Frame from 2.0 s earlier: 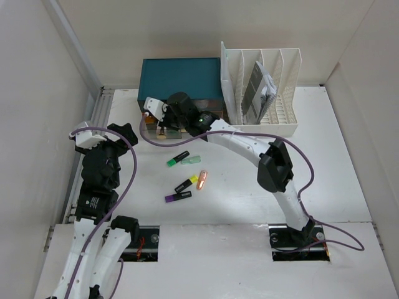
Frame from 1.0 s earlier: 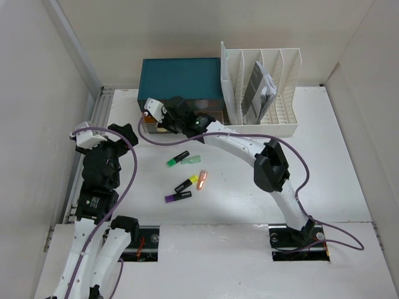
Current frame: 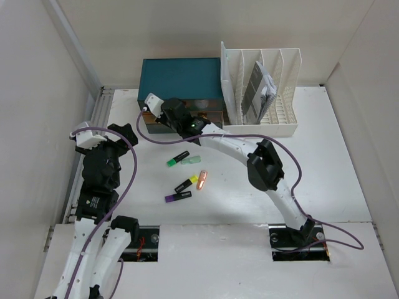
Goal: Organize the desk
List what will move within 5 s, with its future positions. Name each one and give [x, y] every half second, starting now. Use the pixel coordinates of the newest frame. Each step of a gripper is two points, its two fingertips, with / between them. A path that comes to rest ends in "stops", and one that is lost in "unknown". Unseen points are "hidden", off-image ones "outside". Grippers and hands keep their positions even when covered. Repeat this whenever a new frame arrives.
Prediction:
small clear drawer of red compartment: [203, 117] [203, 117] [203, 117] [203, 117] [203, 117] [203, 117] [203, 118] [203, 121] [203, 126] stops
robot's left gripper: [106, 136]/[128, 124] [113, 134]/[136, 124] stops
robot's right gripper: [170, 113]/[170, 113] [192, 148]/[200, 131] [198, 139]/[211, 131] [196, 126]/[210, 122] [195, 122]/[211, 120] [197, 116]/[209, 116] [199, 118]/[207, 118] [200, 128]/[208, 127] [196, 136]/[214, 134] [190, 166]/[194, 151] [190, 187]/[185, 177]

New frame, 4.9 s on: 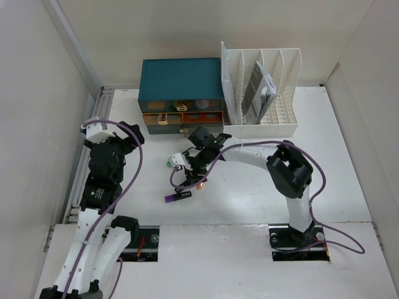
yellow-capped black highlighter: [186, 184] [186, 184] [185, 179] [183, 163] hidden hidden [198, 127] stops
robot's left gripper: [114, 135]/[136, 125] [113, 135]/[136, 125] [113, 135]/[135, 125] [113, 135]/[135, 125] [143, 139]/[162, 138] [160, 145]/[178, 150] [160, 141]/[175, 149] [160, 143]/[171, 146] [170, 148]/[180, 152] [171, 155]/[180, 159] [171, 159]/[178, 162]
robot's right gripper: [190, 186]/[185, 175] [192, 189]/[187, 178] [191, 186]/[189, 181] [188, 153]/[187, 147] [197, 124]/[199, 118] [204, 121]/[209, 107] [213, 114]/[221, 99] [221, 150]/[220, 130] [226, 148]/[225, 127] [230, 148]/[229, 127] [230, 150]/[229, 128]

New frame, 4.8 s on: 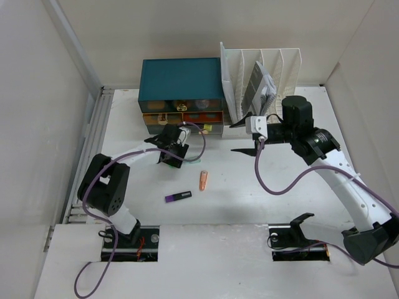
green-capped black highlighter: [177, 159] [176, 157] [175, 155] hidden hidden [198, 127] [202, 124] [204, 119] [202, 114] stops
robot's left gripper: [170, 160]/[179, 163] [172, 159]/[177, 161] [172, 151]/[176, 153] [178, 131]/[183, 133] [184, 128]/[189, 131] [191, 132]/[195, 135] [196, 126]/[200, 129] [197, 128]/[200, 132] [196, 118]/[199, 121] stops
robot's right gripper: [230, 149]/[229, 128] [231, 150]/[229, 128] [231, 150]/[229, 129] [229, 151]/[228, 130] [222, 148]/[224, 129] [221, 126]/[224, 111] [220, 127]/[221, 113] [223, 133]/[222, 120] [230, 134]/[232, 120] [234, 132]/[237, 118] [235, 133]/[238, 119]

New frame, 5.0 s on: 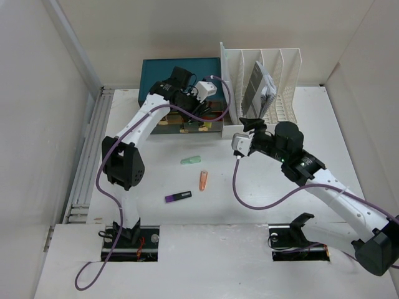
yellow-capped black highlighter: [199, 123] [199, 123] [199, 123] [199, 123] [200, 118] [200, 115] [200, 115] [200, 115] [200, 115] [200, 115] hidden
green-capped black highlighter: [200, 115] [199, 115] [199, 115] [199, 116] [200, 122] stops
robot's left gripper: [194, 116]/[197, 120] [192, 113]/[195, 117] [192, 111]/[195, 115] [192, 111]/[196, 114] [193, 110]/[198, 115] [194, 110]/[199, 116] [181, 121]/[185, 125] [109, 143]/[129, 140] [105, 146]/[128, 142] [115, 144]/[128, 144] [119, 143]/[141, 145]
robot's right gripper: [235, 133]/[238, 119] [235, 134]/[238, 120] [235, 135]/[238, 121] [235, 135]/[238, 121] [235, 135]/[239, 121] [236, 135]/[240, 120] [231, 138]/[233, 126] [193, 193]/[187, 178] [191, 202]/[186, 189] [182, 196]/[181, 190] [185, 175]/[185, 170]

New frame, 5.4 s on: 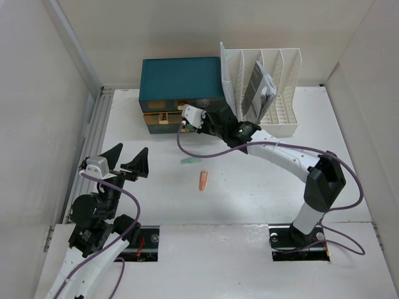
green-capped black highlighter: [200, 125] [200, 125] [200, 125] [200, 125] [200, 125] [200, 120] [200, 117] stops
robot's left gripper: [122, 143]/[146, 147] [122, 143]/[146, 147] [122, 143]/[146, 147] [122, 142]/[146, 147] [122, 142]/[146, 147] [122, 142]/[146, 147] [122, 142]/[146, 147] [163, 133]/[174, 133] [180, 135]/[188, 133] [181, 136]/[188, 132] [181, 132]/[188, 128]
robot's right gripper: [207, 123]/[209, 118] [210, 117]/[212, 112] [210, 118]/[213, 108] [205, 118]/[205, 118] [202, 126]/[202, 126] [206, 116]/[206, 116] [210, 122]/[211, 120] [220, 110]/[235, 89] [248, 101]/[258, 91] [246, 105]/[255, 95] [247, 106]/[256, 96]

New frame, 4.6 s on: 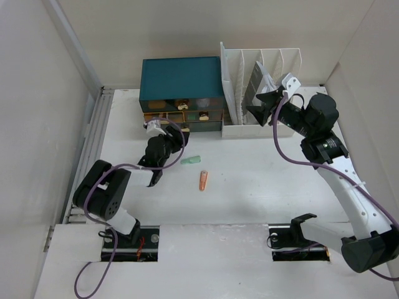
wide clear drawer with gold handle: [185, 127] [185, 127] [185, 127] [185, 127] [185, 127] [185, 127] [185, 130] [185, 135] stops
robot's left gripper: [180, 136]/[187, 132] [182, 130]/[189, 126] [182, 132]/[189, 127] [181, 135]/[188, 129] [181, 133]/[188, 126] [183, 131]/[187, 127] [184, 133]/[187, 130] [183, 146]/[186, 142] [181, 153]/[187, 144] [182, 154]/[186, 151] [175, 134]/[175, 134]
robot's right gripper: [246, 105]/[255, 95] [247, 106]/[256, 96] [247, 106]/[256, 96] [247, 106]/[256, 97] [246, 107]/[255, 98] [247, 107]/[256, 98] [247, 107]/[256, 98] [247, 108]/[255, 98] [246, 108]/[255, 98] [237, 125]/[244, 108] [222, 150]/[222, 141]

